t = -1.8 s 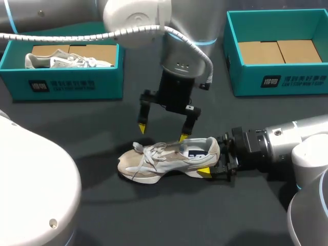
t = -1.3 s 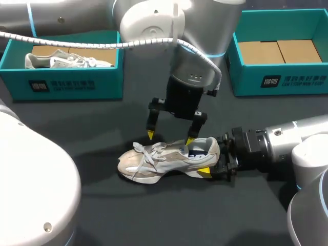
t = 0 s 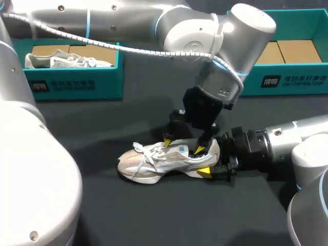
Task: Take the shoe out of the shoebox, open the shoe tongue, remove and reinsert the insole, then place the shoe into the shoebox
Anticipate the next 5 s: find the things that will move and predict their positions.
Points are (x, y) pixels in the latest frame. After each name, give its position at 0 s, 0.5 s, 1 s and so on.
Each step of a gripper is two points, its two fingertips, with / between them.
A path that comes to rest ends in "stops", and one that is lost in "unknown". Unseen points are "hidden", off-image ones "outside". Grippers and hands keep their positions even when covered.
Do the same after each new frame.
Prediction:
robot's left gripper: (167, 146)/(193, 151) (165, 149)/(186, 154) (168, 150)/(181, 154) (170, 149)/(175, 150) (160, 145)/(161, 145) (143, 147)/(144, 147) (133, 153)/(138, 154) (120, 152)/(135, 154) (126, 141)/(140, 144) (134, 113)/(149, 120) (158, 108)/(168, 117)

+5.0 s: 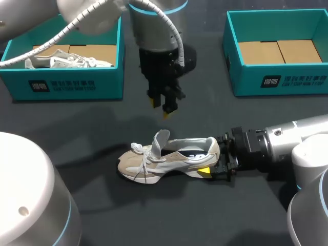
robot's left gripper: (158, 108)/(168, 117) (177, 117)/(177, 117) (182, 125)/(182, 125) (182, 132)/(182, 132) (185, 137)/(185, 137) (188, 148)/(188, 148) (188, 153)/(188, 153) (182, 159)/(182, 159) (180, 161)/(180, 164) (181, 161)/(181, 167) (182, 159)/(182, 160)

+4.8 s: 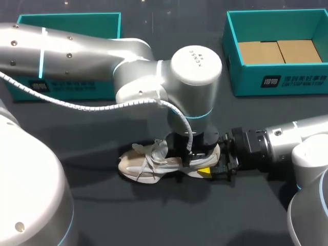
blue insole: (170, 162) (170, 159) (170, 156) (171, 151) (177, 148) (180, 148) (180, 148) (180, 148) (181, 147) (182, 145) (184, 144)
robot's left gripper: (181, 158)/(182, 165) (182, 158)/(182, 159) (175, 153)/(175, 153) (177, 148)/(177, 149) (187, 140)/(187, 141) (193, 135)/(194, 144) (193, 140)/(196, 151) (193, 141)/(198, 153) (196, 139)/(200, 151) (202, 140)/(203, 142) (202, 136)/(204, 143)

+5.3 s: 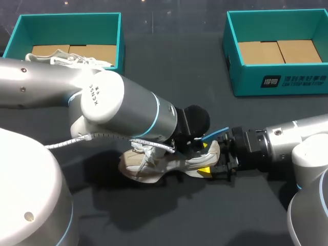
blue insole: (186, 146) (184, 145) (187, 139) (189, 133) (190, 126) (188, 120) (188, 114) (179, 114) (167, 119) (158, 119) (155, 119)
robot's left gripper: (202, 138)/(204, 145) (202, 142)/(202, 144) (210, 129)/(211, 130) (207, 121)/(207, 122) (215, 111)/(215, 112) (205, 111)/(205, 112) (200, 105)/(201, 106) (190, 104)/(190, 105) (176, 106)/(176, 106) (163, 106)/(163, 107) (161, 105)/(161, 105)

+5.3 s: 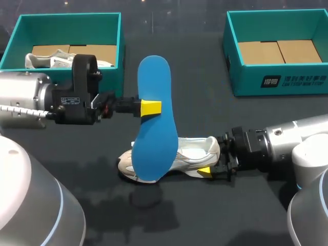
robot's right gripper: (198, 172)/(196, 151) (198, 172)/(196, 151) (207, 169)/(204, 147) (215, 162)/(213, 140) (212, 160)/(211, 137) (208, 157)/(209, 136) (201, 156)/(203, 134) (197, 153)/(199, 131) (194, 150)/(193, 128) (192, 152)/(192, 131) (184, 151)/(185, 135)

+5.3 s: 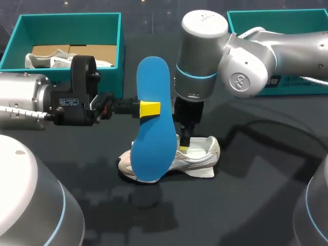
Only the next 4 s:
beige and white sneaker: (169, 159) (168, 156) (168, 153) (170, 150) (172, 148) (174, 147) (175, 148) (176, 150) (177, 152)
robot's right gripper: (183, 151)/(183, 140) (183, 149)/(183, 148) (184, 148)/(184, 147) (185, 149)/(186, 148) (186, 149)/(187, 148) (185, 148)/(186, 148) (186, 149)/(187, 149) (187, 153)/(188, 153) (183, 156)/(192, 155)

